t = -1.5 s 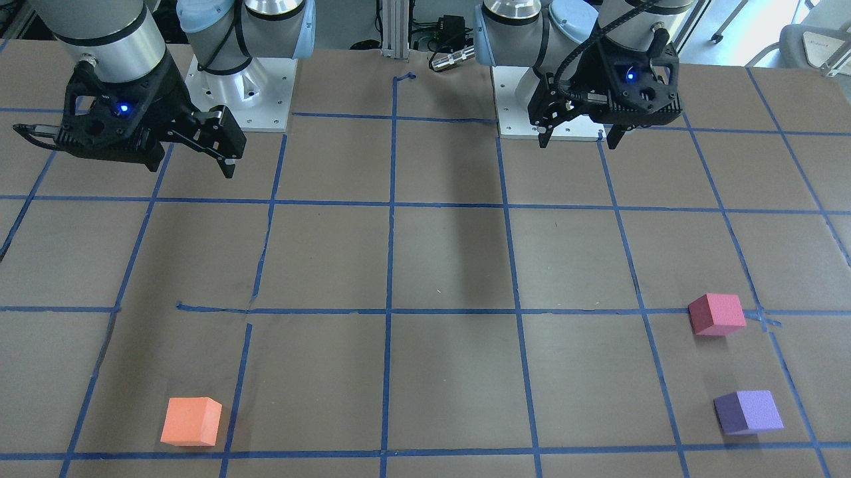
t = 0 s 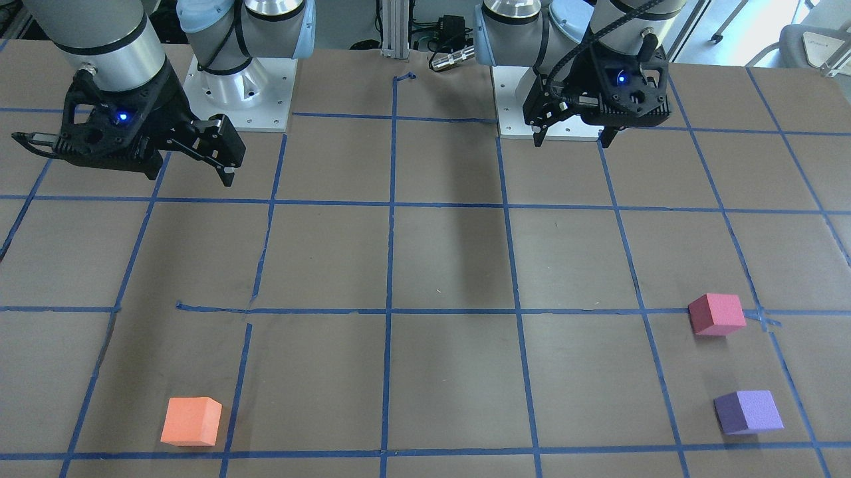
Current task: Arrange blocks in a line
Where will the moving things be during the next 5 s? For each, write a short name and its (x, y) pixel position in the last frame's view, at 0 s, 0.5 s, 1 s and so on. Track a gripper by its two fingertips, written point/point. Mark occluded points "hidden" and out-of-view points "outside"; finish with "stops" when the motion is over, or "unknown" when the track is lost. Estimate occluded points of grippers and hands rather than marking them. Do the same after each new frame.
robot's right gripper: (227, 180)/(158, 174) (216, 190)/(147, 182) (218, 200)/(150, 192) (213, 205)/(143, 202) (192, 268)/(120, 270) (195, 348)/(127, 350) (210, 391)/(148, 393) (209, 411)/(149, 412) (213, 423)/(156, 422) (213, 433)/(160, 431) (203, 436)/(169, 435)

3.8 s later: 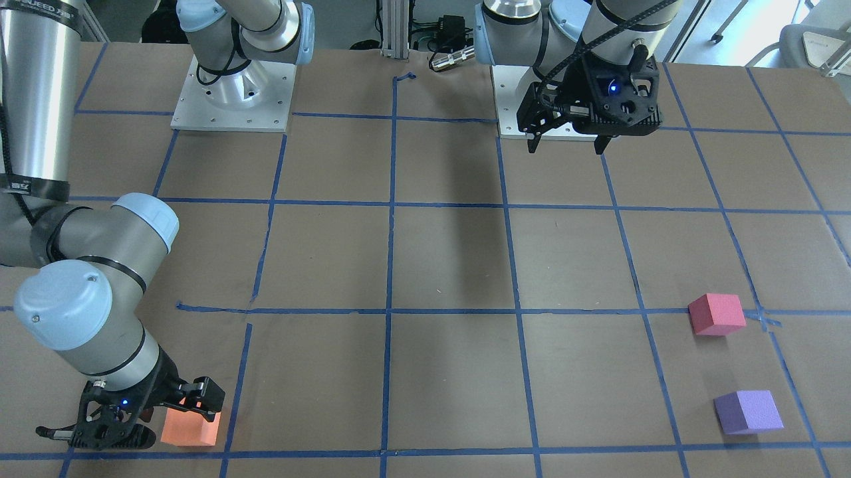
orange block: (191, 421) (191, 421) (191, 421) (228, 411) (275, 398) (337, 385) (398, 372) (418, 364) (418, 359) stops
robot's left gripper: (591, 151)/(531, 149) (591, 155)/(529, 153) (594, 157)/(531, 155) (603, 155)/(539, 153) (603, 156)/(540, 155) (606, 158)/(542, 156) (607, 157)/(543, 155) (604, 157)/(540, 155) (601, 159)/(538, 157) (595, 155)/(534, 154) (601, 169)/(538, 169)
robot's right gripper: (211, 420)/(153, 419) (214, 429)/(158, 427) (205, 436)/(170, 435) (208, 429)/(173, 428) (301, 409)/(266, 405) (395, 381)/(364, 377) (427, 372)/(398, 370) (430, 369)/(399, 366) (443, 364)/(390, 360) (412, 355)/(353, 350) (310, 318)/(242, 316)

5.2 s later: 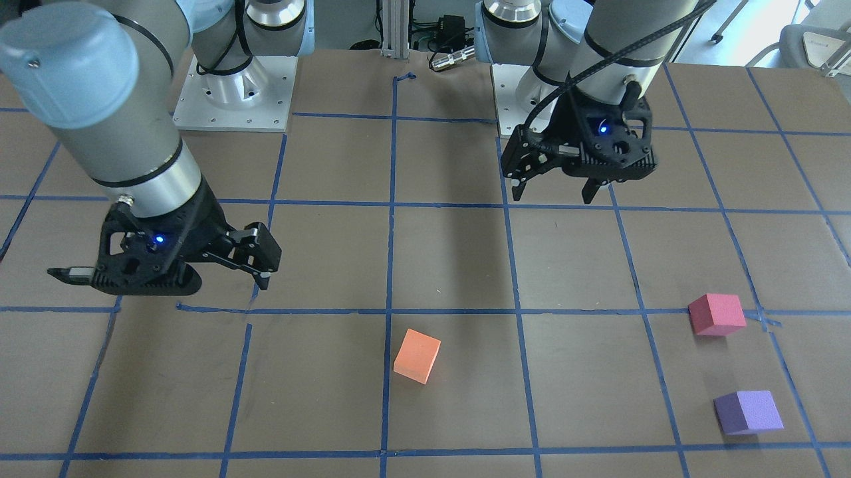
orange block: (418, 356) (418, 356) (418, 356) (418, 356) (433, 361) (449, 366) (486, 370) (594, 367) (701, 364) (739, 361) (752, 358)
robot's left gripper: (580, 200)/(517, 197) (506, 286)/(446, 278) (471, 333)/(414, 323) (453, 351)/(398, 341) (444, 361)/(394, 352) (433, 364)/(390, 357) (484, 383)/(454, 379) (618, 389)/(587, 391) (724, 371)/(695, 374) (760, 366)/(733, 369) (763, 364)/(737, 365)
robot's right gripper: (267, 284)/(197, 284) (209, 224)/(133, 221) (214, 206)/(139, 202) (222, 196)/(149, 194) stops

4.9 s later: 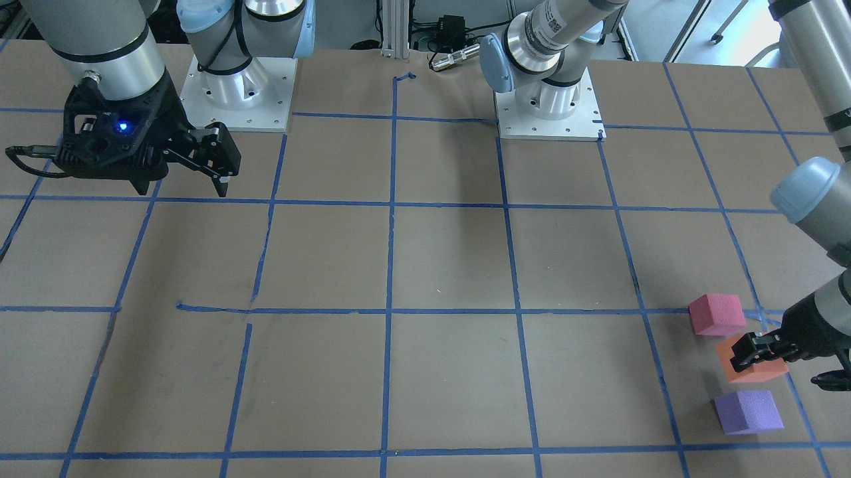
orange block: (753, 358) (750, 355) (747, 352) (740, 354) (732, 357) (737, 354) (743, 349) (739, 347) (734, 345) stops
robot's left gripper: (763, 364)/(736, 366) (763, 361)/(737, 362) (756, 359)/(730, 360) (744, 361)/(719, 362) (738, 364)/(713, 365) (735, 363)/(710, 364) (749, 356)/(723, 358) (751, 346)/(726, 348) (741, 350)/(716, 351) (736, 351)/(712, 352) (731, 349)/(707, 350)
robot's right gripper: (221, 191)/(148, 189) (221, 191)/(148, 189) (220, 186)/(147, 184) (223, 170)/(150, 169) (233, 167)/(162, 167) stops

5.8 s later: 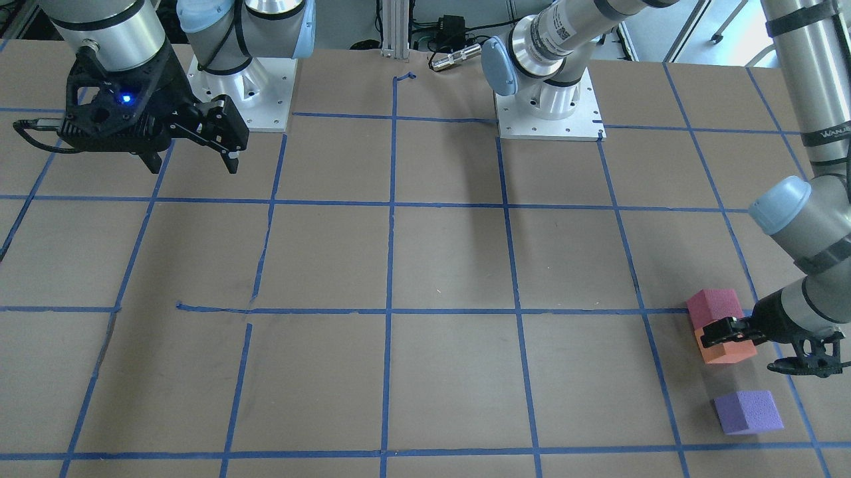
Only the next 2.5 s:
robot's left gripper: (745, 340)/(701, 342) (734, 282)/(680, 277) (663, 202)/(597, 189) (605, 165)/(538, 153) (622, 173)/(557, 160) (635, 172)/(568, 162)

